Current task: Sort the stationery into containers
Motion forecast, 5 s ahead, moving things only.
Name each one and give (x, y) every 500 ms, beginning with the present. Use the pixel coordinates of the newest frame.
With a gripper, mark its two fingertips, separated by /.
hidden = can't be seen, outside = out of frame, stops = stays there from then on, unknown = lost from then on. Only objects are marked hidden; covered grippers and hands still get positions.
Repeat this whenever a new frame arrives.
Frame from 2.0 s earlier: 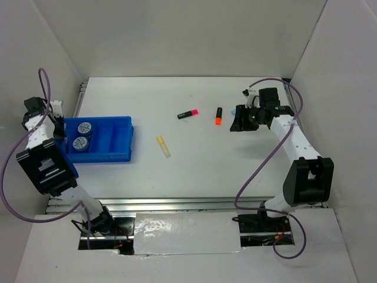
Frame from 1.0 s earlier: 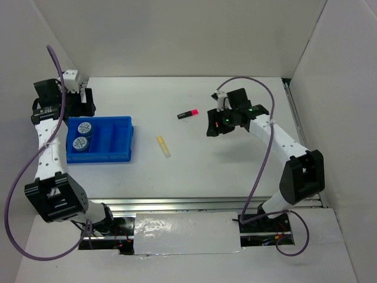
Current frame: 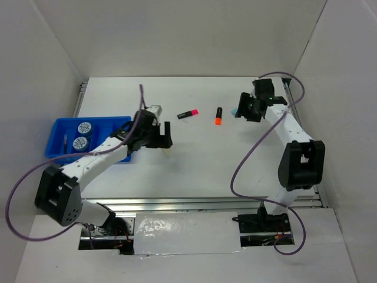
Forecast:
yellow highlighter: (163, 147) (163, 147) (163, 147) (164, 144) (138, 118) (107, 127) (101, 135) (104, 140) stops
robot's left gripper: (153, 142)/(171, 142) (157, 144)/(172, 143) (157, 150)/(171, 149) (163, 147)/(167, 147) (140, 120)/(145, 119) (103, 131)/(108, 131) (96, 136)/(101, 136) (91, 128)/(107, 128) (95, 114)/(113, 113) (95, 118)/(113, 116) (94, 120)/(112, 117)
robot's right gripper: (235, 116)/(246, 119) (238, 124)/(249, 127) (237, 125)/(249, 127) (238, 124)/(248, 127) (236, 125)/(246, 128) (229, 127)/(239, 129) (229, 126)/(239, 128) (233, 120)/(244, 123) (244, 93)/(254, 98) (237, 95)/(251, 102) (230, 98)/(244, 100)

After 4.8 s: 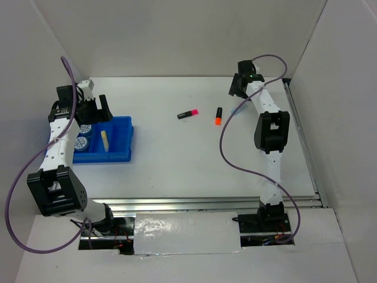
light blue highlighter: (240, 109) (241, 109) (244, 109) (248, 115) (214, 128) (194, 147) (189, 156) (186, 161) (168, 150) (150, 138) (102, 130)
robot's left gripper: (94, 119)/(112, 116) (93, 122)/(111, 119) (93, 124)/(111, 120) (102, 117)/(118, 119) (145, 125)/(150, 142) (174, 154)/(170, 170) (180, 155)/(177, 169) (181, 154)/(178, 166) (180, 160)/(179, 163) (163, 151)/(164, 154) (98, 136)/(101, 135)
robot's right gripper: (234, 96)/(248, 100) (230, 109)/(244, 108) (241, 114)/(250, 114) (248, 120)/(251, 119) (215, 129)/(218, 128) (198, 153)/(200, 152) (192, 160)/(194, 159) (189, 164)/(191, 163) (189, 165)/(190, 164) (205, 125)/(209, 124) (214, 125)/(221, 124)

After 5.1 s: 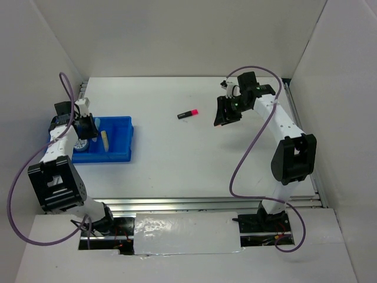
light blue highlighter: (96, 130) (106, 139) (108, 138) hidden (108, 138) stops
black highlighter with pink cap: (187, 114) (187, 114) (187, 114) (187, 114) (187, 114) (188, 114) (181, 116) (147, 109) (124, 127) (117, 135) (123, 142)
robot's left gripper: (96, 134)/(99, 134) (95, 137)/(104, 136) (116, 108)/(127, 112) (173, 104)/(181, 112) (181, 105)/(189, 111) (184, 115)/(189, 120) (180, 124)/(184, 127) (146, 107)/(152, 108) (120, 132)/(126, 132) (113, 140)/(119, 138) (114, 136)/(130, 134)
robot's right gripper: (214, 125)/(221, 124) (215, 122)/(222, 122) (216, 124)/(223, 124) (222, 128)/(228, 127) (226, 128)/(232, 128) (225, 128)/(232, 128) (226, 130)/(232, 130) (226, 132)/(232, 131) (226, 126)/(232, 126) (226, 125)/(232, 126) (224, 116)/(231, 116)

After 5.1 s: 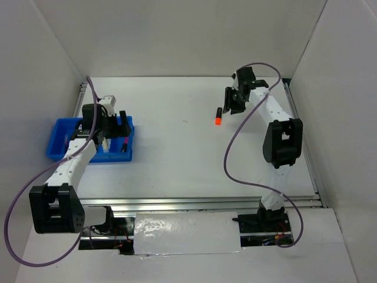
black highlighter with orange cap: (219, 116) (219, 116) (217, 119) (210, 135) (195, 153) (188, 163) (184, 168) (182, 170) (181, 171) (167, 162) (127, 130)
robot's left gripper: (115, 130)/(131, 130) (116, 118)/(135, 120) (114, 119)/(134, 122) (137, 131)/(149, 141) (167, 150)/(168, 163) (177, 158)/(174, 175) (178, 160)/(175, 174) (178, 165)/(176, 175) (178, 168)/(177, 171) (171, 168)/(171, 172) (126, 137)/(129, 137)
robot's right gripper: (223, 113)/(230, 114) (215, 119)/(224, 120) (215, 119)/(220, 119) (209, 139)/(214, 138) (195, 158)/(197, 157) (187, 166)/(189, 165) (184, 171)/(185, 169) (182, 172)/(183, 171) (182, 173)/(183, 172) (194, 134)/(197, 133) (222, 116)/(228, 116)

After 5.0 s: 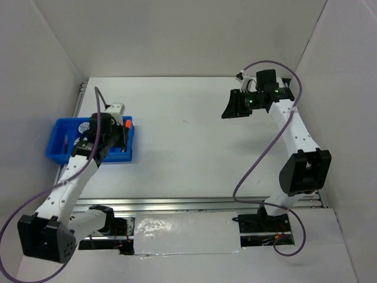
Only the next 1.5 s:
black highlighter with orange cap: (127, 130) (118, 126) (118, 140) (118, 141)
robot's left gripper: (126, 137)/(129, 137) (117, 131)/(120, 131) (114, 134)/(128, 132) (110, 99)/(129, 101)
robot's right gripper: (222, 116)/(228, 116) (223, 118)/(229, 118) (226, 121)/(233, 122) (248, 109)/(259, 111)

